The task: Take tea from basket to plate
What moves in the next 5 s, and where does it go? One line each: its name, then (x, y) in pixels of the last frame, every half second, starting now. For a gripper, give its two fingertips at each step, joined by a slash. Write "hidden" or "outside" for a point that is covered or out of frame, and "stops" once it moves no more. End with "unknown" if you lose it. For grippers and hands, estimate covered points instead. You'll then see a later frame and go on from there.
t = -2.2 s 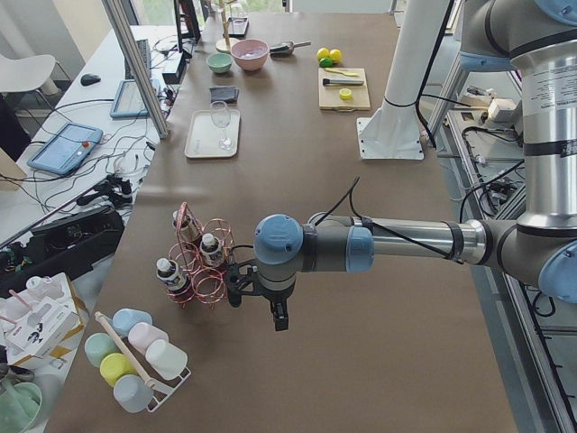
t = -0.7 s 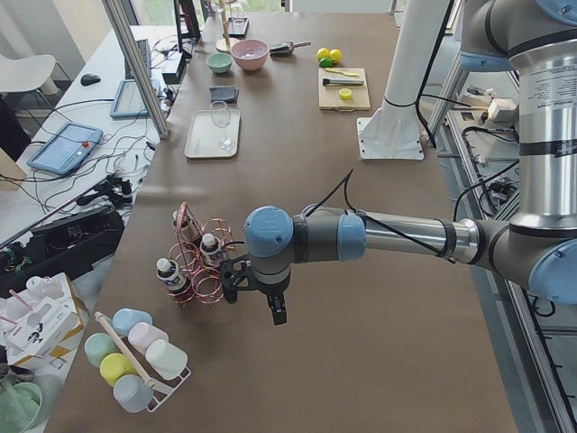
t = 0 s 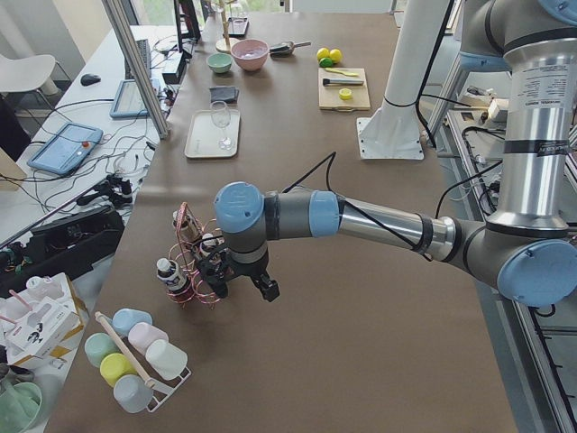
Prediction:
copper wire bottle basket: (202, 260) (202, 260) (202, 260) (202, 260) (202, 260) (202, 260) (202, 260) (204, 258) (206, 256) (209, 250) (219, 223)
tea bottle with white cap: (190, 232) (190, 232) (190, 232) (190, 232) (190, 232) (190, 232) (190, 232) (191, 230) (193, 228) (195, 224) (204, 199)
tea bottle with white cap: (176, 280) (176, 280) (176, 280) (176, 280) (176, 280) (176, 280) (176, 280) (178, 278) (181, 276) (184, 271) (196, 241)
tea bottle with white cap: (215, 255) (215, 255) (215, 255) (215, 255) (215, 255) (215, 255) (215, 255) (217, 253) (219, 249) (223, 243) (232, 214)
robot's left gripper: (263, 294)/(241, 269) (228, 277)/(195, 264) (210, 256)/(172, 255) (204, 245)/(169, 244) (198, 239)/(163, 237) (194, 231)/(163, 229) (195, 228)/(168, 227) (187, 227)/(177, 227) (186, 226)/(179, 226) (188, 212)/(180, 212) (200, 173)/(193, 173)

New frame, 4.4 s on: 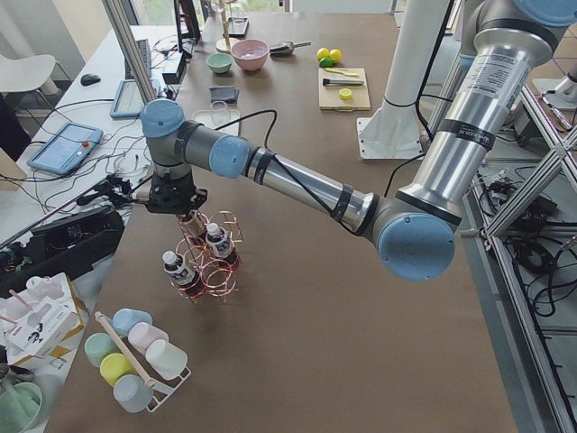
copper wire bottle basket: (208, 253) (218, 226) (228, 198) (240, 174) (254, 152) (268, 130) (275, 125) (278, 121) (281, 118) stops
tea bottle with white cap: (194, 226) (203, 202) (212, 177) (225, 155) (240, 133) (256, 112) (263, 109) (267, 106) (269, 102) stops
tea bottle with white cap: (183, 274) (195, 244) (207, 214) (221, 188) (238, 165) (254, 142) (262, 138) (266, 134) (269, 130) (272, 128) (274, 128)
tea bottle with white cap: (222, 246) (231, 218) (240, 189) (252, 165) (265, 145) (278, 125) (285, 121) (287, 118) (290, 114) stops
robot's left gripper: (187, 215)/(180, 215) (198, 177)/(191, 177) (213, 140)/(206, 140) (229, 108)/(222, 108) (253, 98)/(247, 98) (267, 86)/(262, 87) (272, 82)/(267, 82) (278, 78)/(273, 79) (281, 79)/(276, 79) stops

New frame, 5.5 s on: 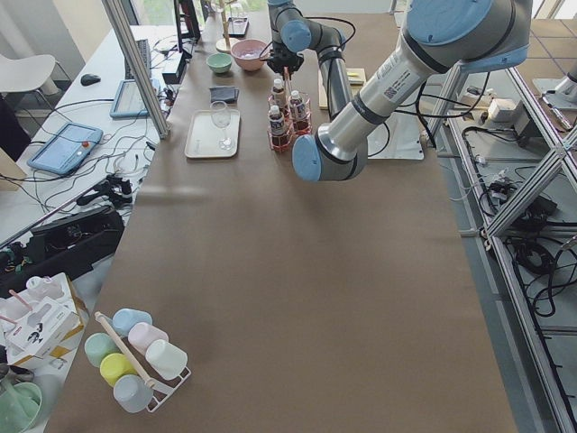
robot's left gripper: (289, 81)/(284, 81) (290, 82)/(285, 82) (293, 81)/(289, 82) (297, 80)/(292, 81) (296, 81)/(292, 81) (299, 82)/(294, 82) (299, 82)/(294, 83) (299, 85)/(294, 86) (300, 87)/(295, 87) (298, 86)/(294, 86) (295, 87)/(290, 87)
robot's right gripper: (282, 12)/(280, 3) (277, 12)/(275, 4) (276, 12)/(273, 4) (276, 12)/(273, 3) (276, 12)/(273, 3) (276, 12)/(273, 3) (275, 11)/(273, 3) (275, 11)/(272, 2) (271, 12)/(268, 4) (270, 15)/(266, 7) (269, 16)/(263, 9)

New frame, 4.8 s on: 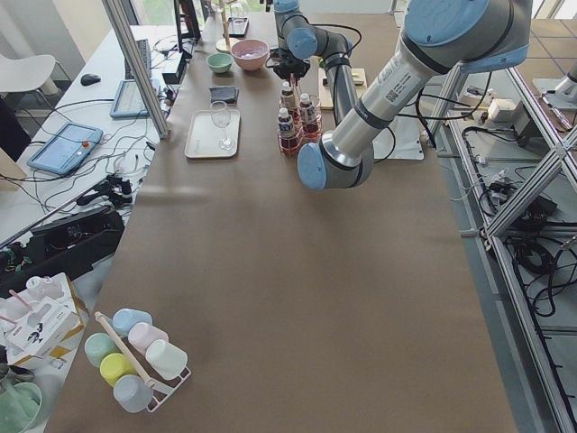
robot's right gripper: (269, 15)/(264, 8) (266, 24)/(257, 16) (269, 42)/(257, 35) (276, 62)/(262, 56) (290, 76)/(274, 72) (294, 83)/(277, 80) (291, 89)/(276, 86) (292, 90)/(277, 86) (291, 92)/(279, 89) (289, 93)/(282, 91) (290, 92)/(284, 91)

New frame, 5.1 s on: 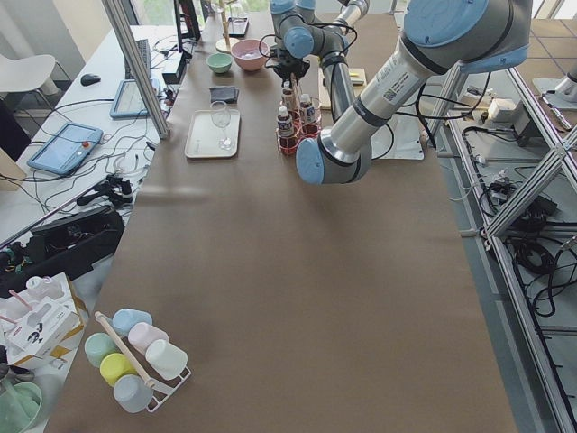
tea bottle with white cap: (288, 102) (288, 96) (287, 90) (285, 84) (271, 71) (258, 57) (231, 63) (211, 73) (212, 84) (213, 96) (214, 104)
robot's right gripper: (291, 91)/(285, 90) (296, 86)/(289, 85) (293, 77)/(286, 76) (286, 64)/(279, 63) (275, 45)/(268, 44) (252, 36)/(246, 35) (225, 42)/(220, 39) (208, 54)/(202, 51) (210, 78)/(205, 75) (211, 87)/(207, 84) (212, 89)/(207, 85)

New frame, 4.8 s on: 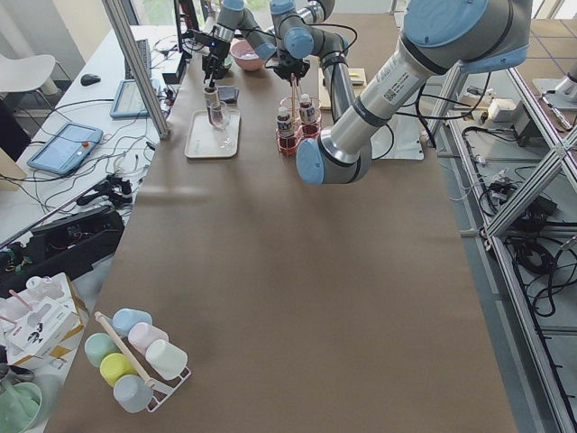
copper wire bottle basket: (298, 121) (298, 121) (298, 121) (298, 121) (298, 121) (294, 121) (287, 131) (275, 156) (263, 182) (255, 215) (252, 247)
tea bottle with white cap: (285, 130) (285, 130) (285, 130) (285, 130) (284, 131) (281, 133) (273, 144) (258, 170) (242, 196) (229, 229) (222, 261)
tea bottle with white cap: (307, 116) (307, 116) (307, 116) (307, 116) (307, 116) (303, 117) (296, 126) (285, 152) (275, 177) (266, 210) (261, 242)
robot's left gripper: (297, 86)/(292, 87) (297, 86)/(292, 87) (297, 86)/(292, 87) (297, 86)/(292, 87) (297, 86)/(292, 87) (298, 87)/(293, 87) (288, 93)/(282, 93) (272, 105)/(266, 106) (261, 136)/(255, 136) (252, 182)/(245, 182) (231, 216)/(225, 215)
robot's right gripper: (212, 88)/(207, 85) (212, 90)/(207, 86) (212, 91)/(208, 87) (214, 92)/(209, 88) (217, 91)/(208, 85) (218, 82)/(205, 74) (227, 53)/(215, 45) (244, 14)/(236, 10) (264, 1)/outside (274, 10)/(274, 3) (280, 12)/(280, 4)

